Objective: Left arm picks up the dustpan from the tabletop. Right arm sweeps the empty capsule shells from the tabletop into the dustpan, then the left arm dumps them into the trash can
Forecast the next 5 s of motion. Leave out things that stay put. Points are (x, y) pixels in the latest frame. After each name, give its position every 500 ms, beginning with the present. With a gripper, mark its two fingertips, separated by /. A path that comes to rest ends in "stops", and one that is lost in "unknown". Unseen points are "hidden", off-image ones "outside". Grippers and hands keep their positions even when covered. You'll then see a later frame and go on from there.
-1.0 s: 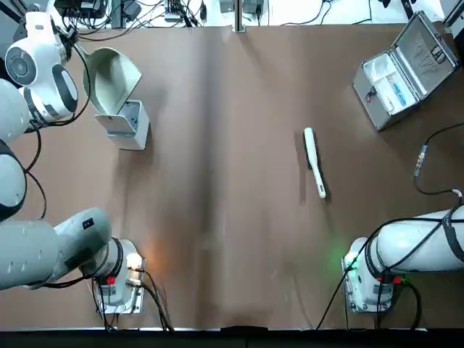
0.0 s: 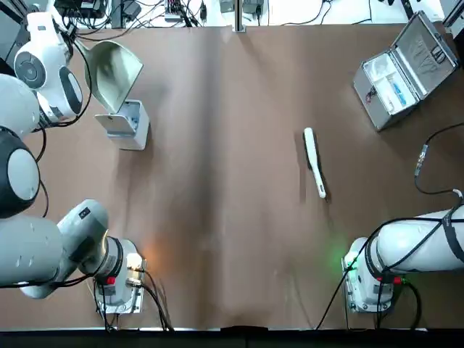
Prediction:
pale green dustpan: (110, 72) (111, 74) (113, 77) (113, 76) (114, 70) (114, 64) (107, 64) (99, 64) (90, 56) (89, 49) (96, 48)
left gripper: (77, 38)/(71, 43) (78, 40)/(73, 45) (81, 44)/(75, 48) (81, 43)/(75, 47) (82, 36)/(76, 40) (82, 29)/(76, 33) (75, 26)/(69, 30) (68, 22)/(63, 27) (61, 16)/(57, 22) (61, 15)/(57, 21) (67, 26)/(65, 32)

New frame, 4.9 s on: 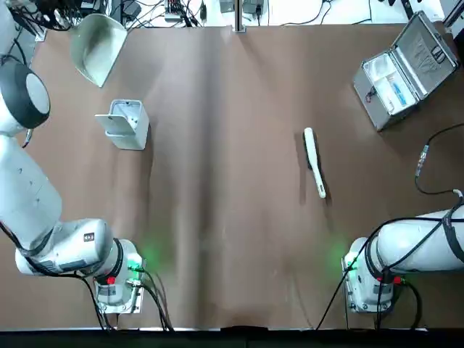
pale green dustpan: (95, 47) (101, 54) (104, 65) (106, 71) (107, 74) (108, 78) stops
left gripper: (67, 24)/(64, 30) (73, 38)/(71, 44) (77, 52)/(75, 57) (81, 60)/(78, 66) (82, 64)/(79, 69) (83, 68)/(80, 74) (84, 65)/(79, 76) (79, 46)/(71, 63) outside outside outside

